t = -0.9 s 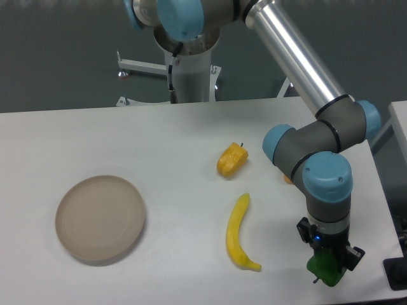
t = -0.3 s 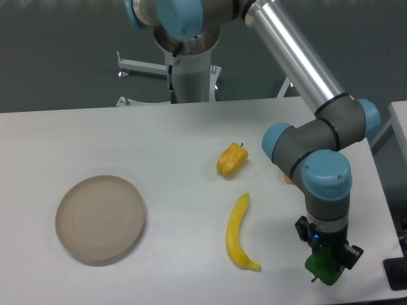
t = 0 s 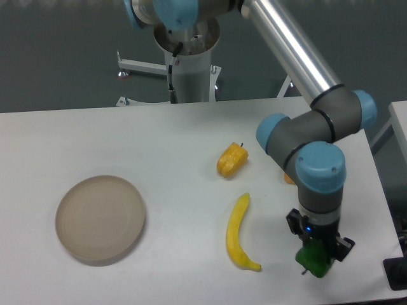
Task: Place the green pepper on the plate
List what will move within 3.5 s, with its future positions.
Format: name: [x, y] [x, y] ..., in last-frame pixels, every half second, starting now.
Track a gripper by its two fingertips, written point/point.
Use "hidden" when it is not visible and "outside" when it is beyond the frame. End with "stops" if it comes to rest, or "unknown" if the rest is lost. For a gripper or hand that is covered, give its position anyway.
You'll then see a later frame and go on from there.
green pepper: [315, 257] [264, 236] [175, 234] [146, 226] [117, 219] [104, 216] stops
gripper: [329, 257]/[316, 249] [278, 235]/[265, 228] [181, 234]/[168, 229] [117, 211]/[103, 208] [112, 212]/[99, 208] [112, 213]/[100, 209] [114, 214]/[98, 208] [121, 214]/[90, 203]

